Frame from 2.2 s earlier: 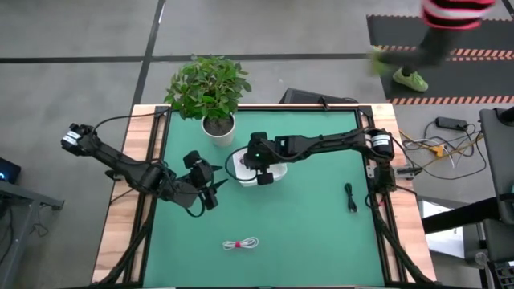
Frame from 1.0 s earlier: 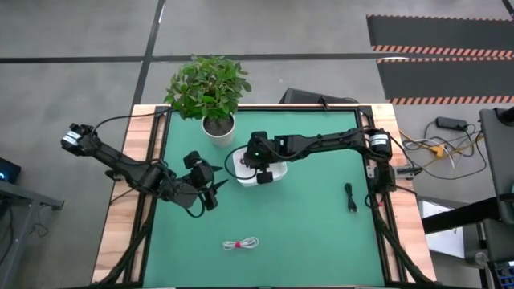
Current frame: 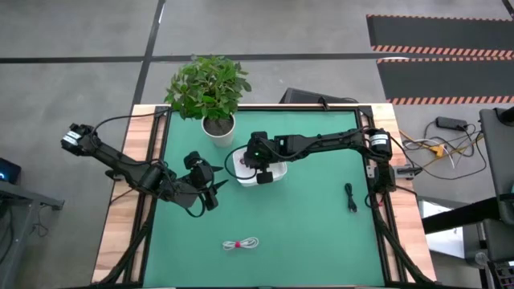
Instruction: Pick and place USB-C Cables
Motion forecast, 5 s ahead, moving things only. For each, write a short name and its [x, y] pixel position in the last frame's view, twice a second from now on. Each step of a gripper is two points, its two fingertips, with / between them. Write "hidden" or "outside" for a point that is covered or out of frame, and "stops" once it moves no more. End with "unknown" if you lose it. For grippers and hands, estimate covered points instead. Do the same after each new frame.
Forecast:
robot's left gripper: [223, 168]/[227, 178] [223, 168]/[227, 178] [223, 168]/[227, 178] [223, 168]/[228, 179] [231, 191]/[235, 200] [241, 215]/[244, 224] [251, 235]/[254, 246] [234, 244]/[238, 255] [234, 237]/[237, 247] [231, 234]/[234, 242] [232, 238]/[232, 238]
robot's right gripper: [250, 161]/[249, 158] [250, 161]/[249, 158] [250, 163]/[249, 156] [253, 166]/[252, 159] [262, 185]/[261, 180] [270, 186]/[270, 181] [285, 179]/[285, 174] [296, 176]/[295, 171] stops

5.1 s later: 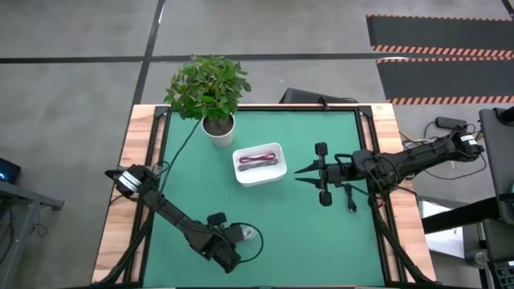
white coiled cable with red tie: [241, 238] [257, 226] [275, 223] [272, 219] [269, 214] [263, 208] [262, 202] [261, 198] stops
robot's left gripper: [232, 238]/[233, 239] [250, 227]/[250, 228] [270, 221]/[270, 222] [276, 215]/[276, 216] [266, 209]/[266, 210] [261, 205]/[261, 205] [262, 202]/[262, 203] stops
robot's right gripper: [295, 178]/[295, 174] [295, 178]/[295, 174] [293, 185]/[293, 181] [281, 193]/[280, 189] [279, 194]/[278, 190] [279, 195]/[277, 188] [282, 201]/[278, 189] [273, 209]/[268, 197] [266, 210]/[262, 200] [269, 207]/[265, 196] [276, 199]/[272, 188]

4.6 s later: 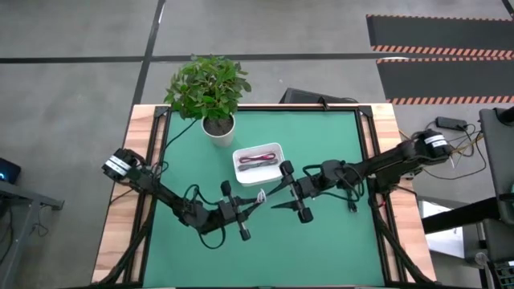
white coiled cable with red tie: [260, 197] [260, 197] [261, 196] [261, 195] [263, 195] [265, 195] [265, 196] [265, 193] [267, 183] [259, 171] [257, 166]
robot's left gripper: [262, 199]/[262, 200] [262, 198]/[262, 199] [262, 198]/[262, 198] [262, 197]/[262, 198] [265, 195]/[265, 196] [266, 195]/[266, 196] [265, 194]/[266, 196] [261, 194]/[265, 204] [242, 186]/[246, 197] [232, 177]/[236, 188] [223, 172]/[227, 184]
robot's right gripper: [271, 206]/[267, 196] [275, 199]/[272, 188] [267, 202]/[265, 191] [264, 205]/[261, 194] [264, 204]/[260, 193] [263, 201]/[261, 195] [262, 200]/[261, 198] [263, 201]/[263, 199] [272, 182]/[272, 180] [261, 173]/[260, 171] [269, 172]/[268, 171]

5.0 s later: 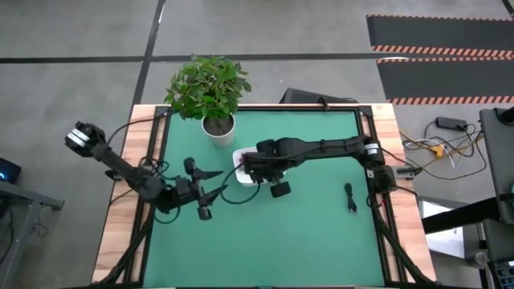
robot's right gripper: [269, 172]/[268, 171] [260, 167]/[260, 165] [259, 161]/[258, 159] [258, 161]/[258, 160] [257, 161]/[257, 159] [257, 163]/[257, 161] [256, 164]/[256, 162] [255, 163]/[255, 162] [255, 164]/[255, 161] [255, 165]/[254, 159] [259, 162]/[259, 156]

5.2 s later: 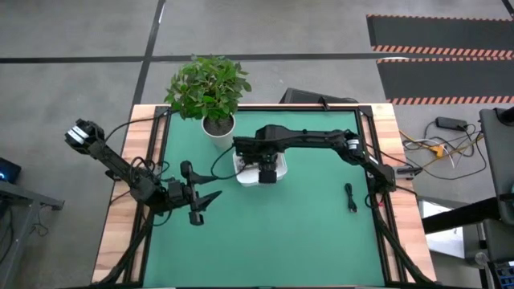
black coiled cable: [350, 197] [350, 197] [350, 197] [350, 197] [350, 197] [350, 198] [349, 198] [349, 197] [337, 193] [319, 177] [300, 169]
robot's right gripper: [266, 165]/[266, 160] [278, 187]/[278, 181] [309, 185]/[312, 180] [341, 190]/[345, 186] [350, 194]/[354, 191] [345, 196]/[351, 192] [343, 198]/[349, 194] [344, 197]/[345, 196] [334, 193]/[335, 192] [315, 173]/[317, 172] [297, 163]/[298, 162]

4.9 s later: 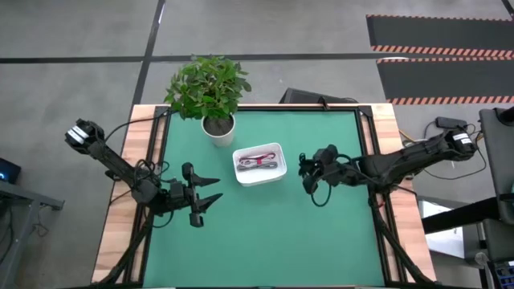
black coiled cable: [304, 168] [288, 172] [275, 176] [267, 175] hidden hidden hidden hidden hidden hidden hidden
robot's right gripper: [300, 164]/[301, 163] [285, 168]/[286, 166] [273, 175]/[274, 173] [264, 175]/[264, 173] [255, 169]/[255, 167] [254, 165]/[254, 163] [255, 165]/[255, 163] [255, 165]/[255, 163] [255, 168]/[255, 166] stops

